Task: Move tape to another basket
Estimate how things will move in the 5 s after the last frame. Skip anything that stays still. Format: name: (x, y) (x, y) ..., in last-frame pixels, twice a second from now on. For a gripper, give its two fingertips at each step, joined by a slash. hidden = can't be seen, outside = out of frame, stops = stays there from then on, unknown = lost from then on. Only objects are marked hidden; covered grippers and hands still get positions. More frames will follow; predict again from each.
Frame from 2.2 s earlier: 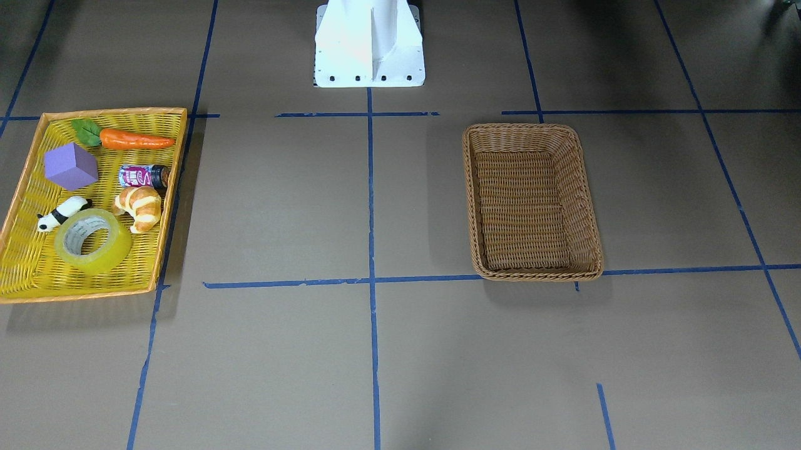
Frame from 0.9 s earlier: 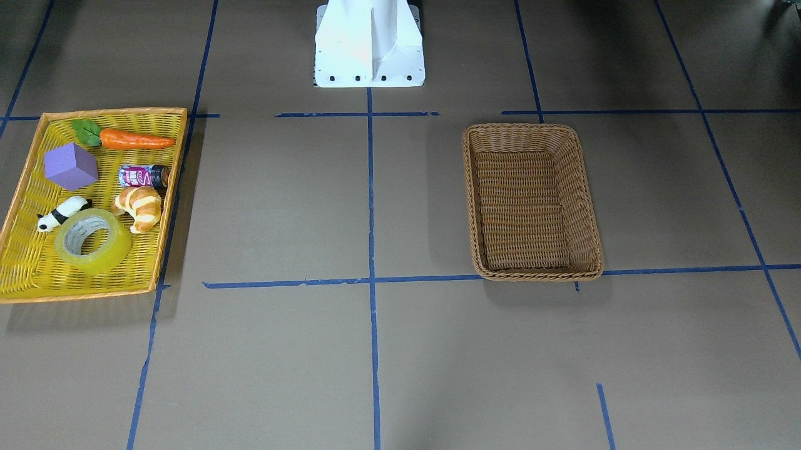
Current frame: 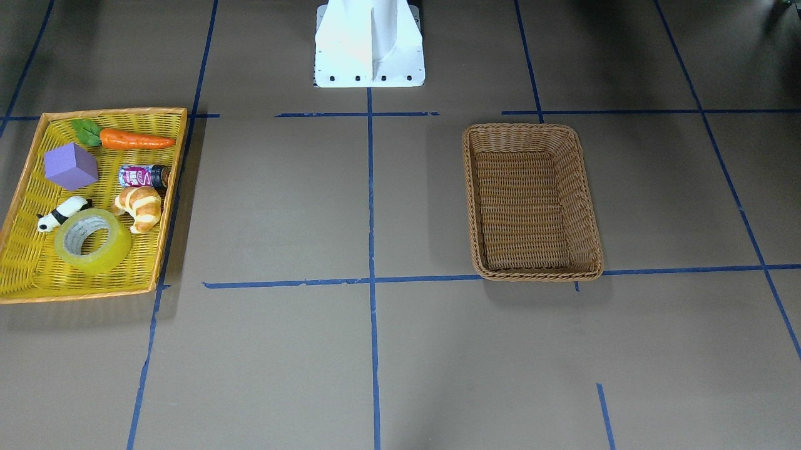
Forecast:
yellow tape roll: (94, 241) (94, 241) (94, 241) (94, 241) (94, 241) (92, 241) (90, 241) (88, 241) (84, 234) (138, 227) (192, 219)
robot's left gripper: outside outside outside outside outside outside outside outside outside outside (736, 220)/(696, 218)
robot's right gripper: outside outside (50, 225)/outside (83, 231)/(28, 243) (95, 239)/(43, 251) (97, 240)/(46, 251) (94, 242)/(51, 251) (73, 248)/(61, 251) (55, 242)/(43, 246) (101, 239)/(89, 242) (175, 227)/(165, 230)

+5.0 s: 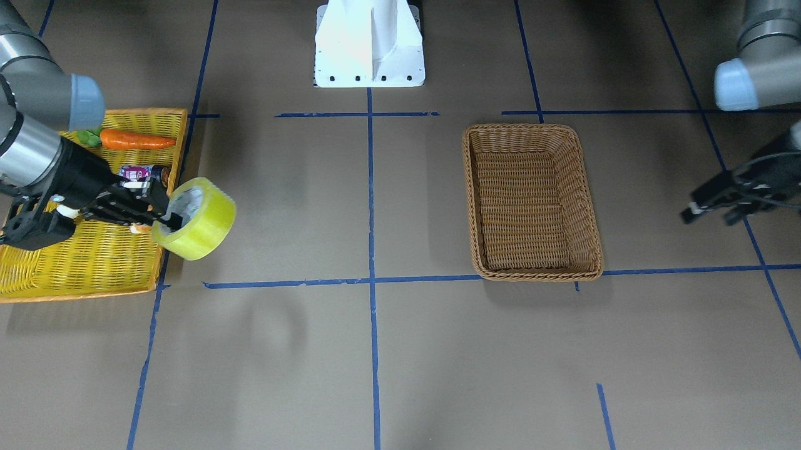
yellow tape roll: (195, 219) (242, 166) (288, 113) (322, 72) (338, 50) (354, 28) (363, 17) (366, 15) (368, 14) (367, 13) (375, 14)
robot's left gripper: (725, 221)/(686, 219) (596, 205)/(565, 204) (525, 137)/(503, 131) (482, 90)/(476, 76) (428, 49)/(429, 32) (397, 30)/(397, 13) (380, 18)/(377, 2) (369, 11)/outside (366, 11)/outside (352, 2)/outside (353, 1)/outside
robot's right gripper: (180, 225)/(170, 228) (262, 182)/(255, 186) (305, 122)/(301, 128) (324, 80)/(322, 87) (350, 37)/(348, 45) (358, 25)/(355, 33) (360, 24)/(357, 32) (365, 23)/(362, 31) (365, 22)/(362, 30) (363, 12)/(356, 36) (358, 5)/(348, 40)

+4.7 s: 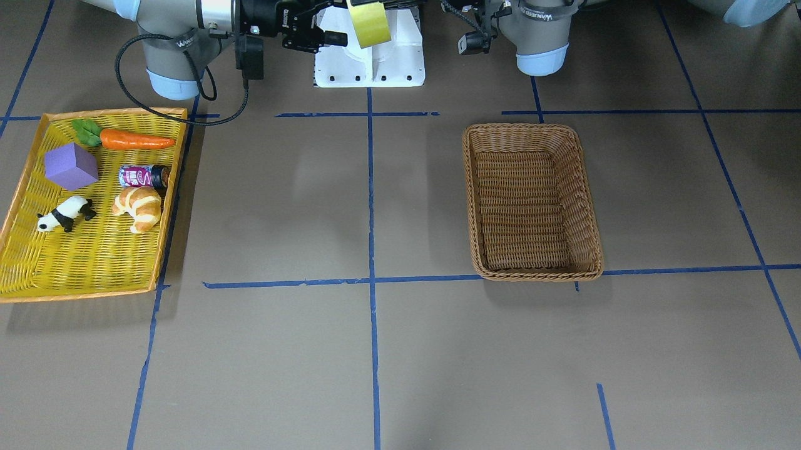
yellow tape roll: (367, 13) (384, 16) (400, 19) (424, 43) (450, 77) (477, 116) (507, 152) (525, 180) (517, 202) (512, 216) (512, 216)
robot's left gripper: (352, 1)/outside outside (380, 0)/outside (403, 32)/(403, 29) (434, 79)/(431, 78) (456, 121)/(450, 120) (487, 155)/(479, 155) (514, 181)/(504, 181) (518, 192)/(507, 192) (546, 192)/(510, 193) (599, 186)/(555, 183)
robot's right gripper: (359, 5)/(349, 40) (357, 5)/(347, 40) (342, 6)/(335, 41) (337, 36)/(326, 67) (319, 111)/(293, 134) (263, 179)/(224, 197) (180, 224)/(126, 237) (56, 235)/outside outside outside outside

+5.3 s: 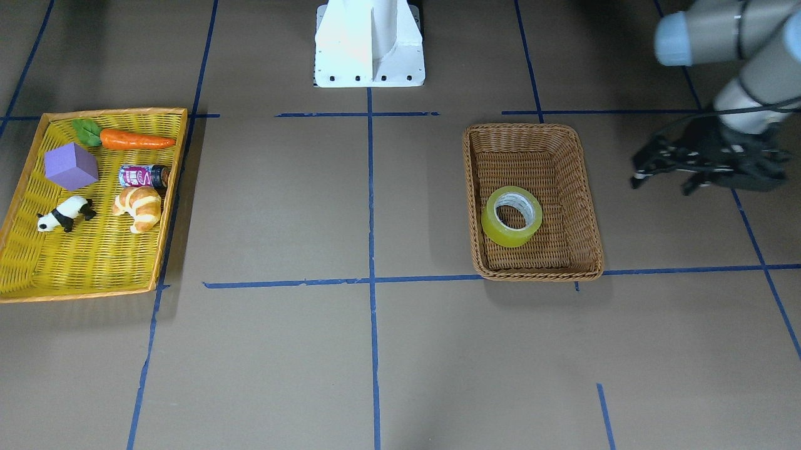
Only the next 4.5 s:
robot's left gripper: (680, 191)/(633, 185) outside/(761, 182) outside outside outside stops

